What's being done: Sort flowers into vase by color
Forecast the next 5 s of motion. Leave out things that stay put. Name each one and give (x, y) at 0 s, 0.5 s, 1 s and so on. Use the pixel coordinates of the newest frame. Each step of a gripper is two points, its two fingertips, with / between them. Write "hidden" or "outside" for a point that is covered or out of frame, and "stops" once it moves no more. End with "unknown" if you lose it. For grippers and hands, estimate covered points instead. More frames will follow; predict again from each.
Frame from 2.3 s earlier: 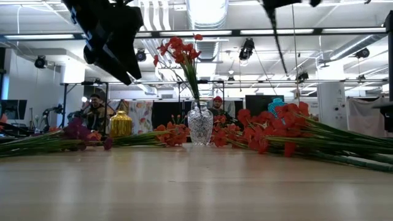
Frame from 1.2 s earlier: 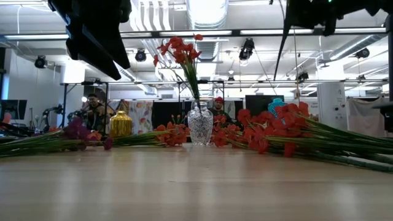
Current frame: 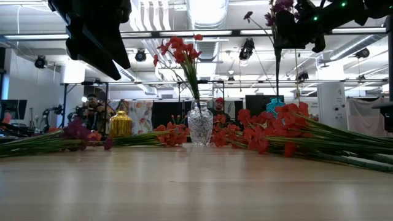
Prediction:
purple flower bunch: (280, 45) (282, 65) (282, 73) (281, 77) stops
purple flower bunch: (47, 141) (47, 141) (47, 141) (47, 141) (47, 141) (47, 141) (47, 141) (47, 141) (47, 141) (50, 141) (60, 113)
robot's left gripper: (119, 79)/(128, 69) (98, 88)/(108, 76) (45, 93)/(59, 81) (13, 92)/(36, 83) outside/(4, 80) outside/(19, 86) (13, 97)/(40, 97) outside/(18, 140) outside/(8, 151) outside/(0, 159) (8, 121)/(8, 121)
robot's right gripper: (275, 46)/(277, 46) (275, 56)/(283, 58) (277, 66)/(290, 68) (283, 72)/(298, 74) (294, 73)/(308, 79) (294, 71)/(309, 80) (294, 69)/(307, 79) (294, 69)/(307, 79) (295, 69)/(308, 79) (295, 69)/(308, 79) (304, 67)/(316, 78)

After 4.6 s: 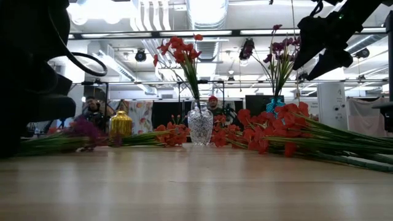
purple flower bunch: (50, 141) (63, 106) (136, 11) (188, 2) (208, 7) (220, 6) (226, 6) (239, 6) (251, 6) (265, 12) (270, 24)
robot's left gripper: outside (23, 103)/(23, 103) outside outside outside outside outside outside (205, 10)/outside (172, 18)/(177, 2) (161, 24)/(166, 12)
robot's right gripper: (295, 69)/(308, 79) (306, 63)/(317, 76) (305, 25)/(303, 52) outside outside outside outside outside outside (259, 2)/(259, 2) (265, 17)/(265, 17)

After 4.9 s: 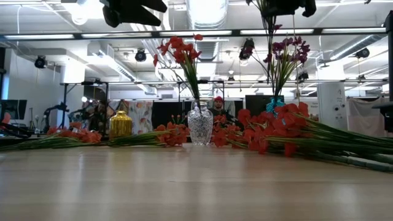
purple flower bunch: (270, 22) (271, 29) (272, 33) (272, 34) (269, 38) (267, 40) (266, 42) (266, 44) (266, 46) (266, 49) (268, 54)
robot's left gripper: (161, 23)/(166, 11) (158, 30)/(164, 20) (154, 35)/(160, 26) stops
robot's right gripper: (264, 15)/(265, 15) (265, 21)/(266, 22) (266, 25)/(267, 25) (266, 26)/(267, 26) (263, 29)/(264, 29) (261, 32)/(262, 32) (261, 34)/(262, 34) (262, 35)/(262, 35) (262, 38)/(263, 38) (262, 39)/(263, 39) (260, 41)/(267, 41)

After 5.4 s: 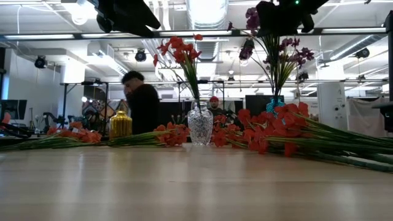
purple flower bunch: (270, 55) (271, 60) (269, 66) (269, 67) (268, 66) (268, 67) (268, 68) (269, 69) (270, 70) (273, 73) (274, 76)
robot's right gripper: (259, 36)/(269, 37) (261, 42)/(267, 42) (256, 53)/(262, 53) (258, 48)/(267, 48) (264, 44)/(273, 46) (269, 46)/(270, 46) (271, 47)/(271, 47) (273, 50)/(273, 50) (274, 51)/(274, 51) (277, 54)/(277, 54) (274, 61)/(274, 61)

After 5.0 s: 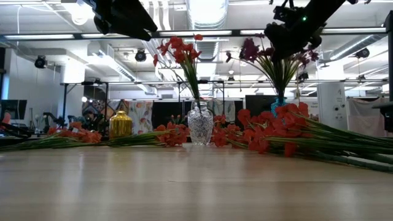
red flower bunch: (140, 138) (140, 138) (140, 138) (140, 138) (140, 138) (140, 138) (140, 138) (140, 138) (140, 138) (138, 139) (127, 141)
robot's left gripper: (151, 39)/(156, 31) (151, 39)/(156, 31) (150, 40)/(156, 31) (142, 50)/(148, 39) (105, 80)/(109, 75) (112, 79)/(109, 80) (115, 116)/(117, 121) (107, 135)/(109, 141) (106, 140)/(108, 146) (103, 147)/(105, 149) (93, 155)/(94, 154)
robot's right gripper: (274, 61)/(274, 61) (273, 62)/(273, 62) (270, 56)/(277, 56) (271, 43)/(281, 45) (271, 19)/(280, 24) (272, 8)/(279, 15) stops

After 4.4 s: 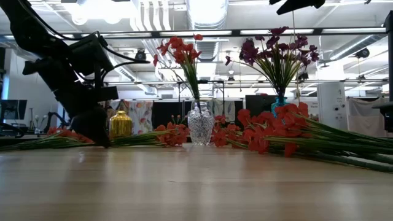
red flower bunch: (140, 138) (130, 141) (119, 144) (120, 144) (121, 144) (123, 137) (127, 112) (135, 44) (137, 8) (135, 28) (136, 45)
robot's left gripper: (105, 143)/(107, 147) (99, 154)/(99, 154) (76, 147)/(75, 143) (111, 128)/(111, 123) (114, 144)/(115, 151) (113, 159)/(115, 163) (117, 118)/(117, 118) (153, 9)/(153, 9) outside (131, 40)/(131, 40) (137, 52)/(137, 52)

